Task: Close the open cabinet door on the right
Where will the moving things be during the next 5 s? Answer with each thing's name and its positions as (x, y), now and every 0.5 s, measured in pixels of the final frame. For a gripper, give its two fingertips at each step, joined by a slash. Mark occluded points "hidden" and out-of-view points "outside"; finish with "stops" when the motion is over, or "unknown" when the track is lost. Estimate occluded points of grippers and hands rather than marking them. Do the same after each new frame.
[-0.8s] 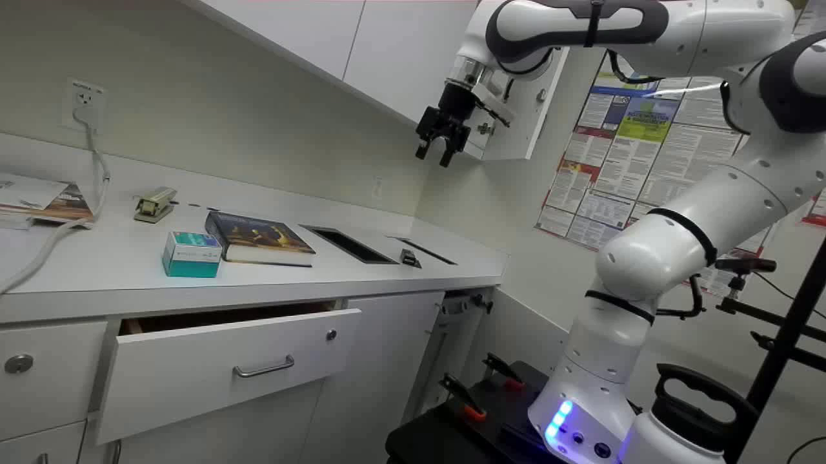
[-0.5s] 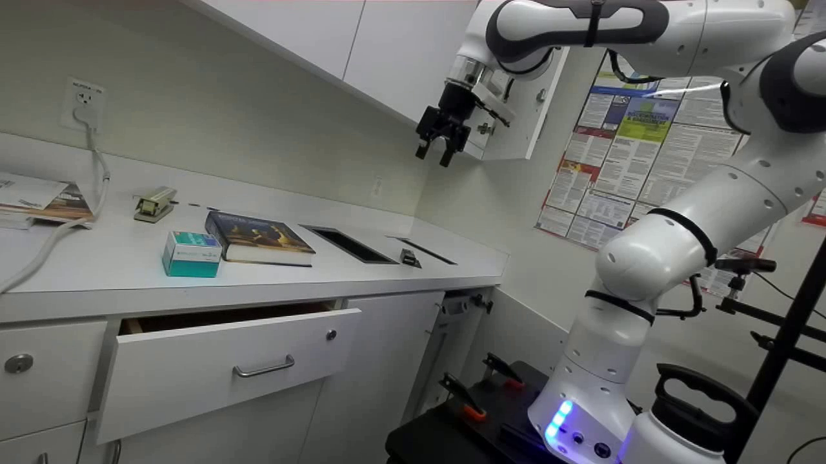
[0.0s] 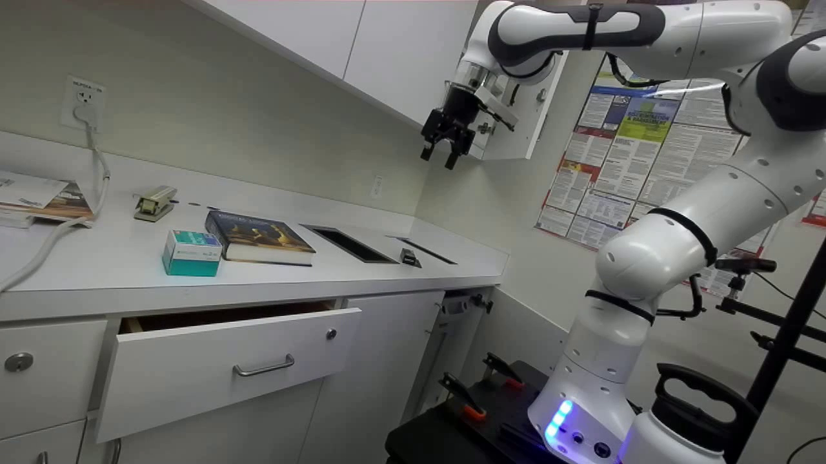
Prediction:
gripper: (446, 168)/(424, 159) (472, 198)/(448, 189) (499, 221)/(471, 216) (504, 223)/(476, 218) (524, 238)/(495, 233) (547, 261)/(522, 255) (551, 271)/(530, 263) (555, 274)/(534, 266) (566, 292)/(546, 285) (564, 306)/(549, 300) (550, 311)/(546, 309)

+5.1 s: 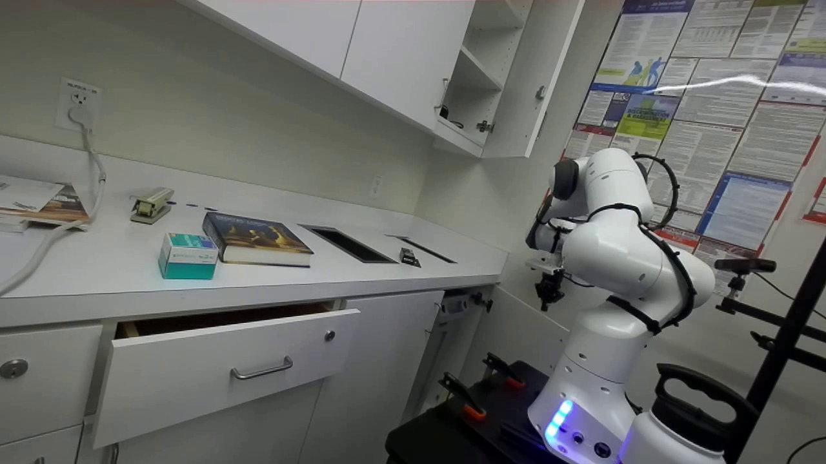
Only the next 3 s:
white cabinet door with metal handle: (508, 369) (508, 369) (503, 370) (478, 366) (454, 361) stops
gripper: (545, 311)/(544, 311) (538, 315)/(538, 315) (530, 314)/(530, 314) (510, 308)/(510, 308) (487, 299)/(487, 299) (507, 291)/(506, 290) (544, 278)/(544, 278)

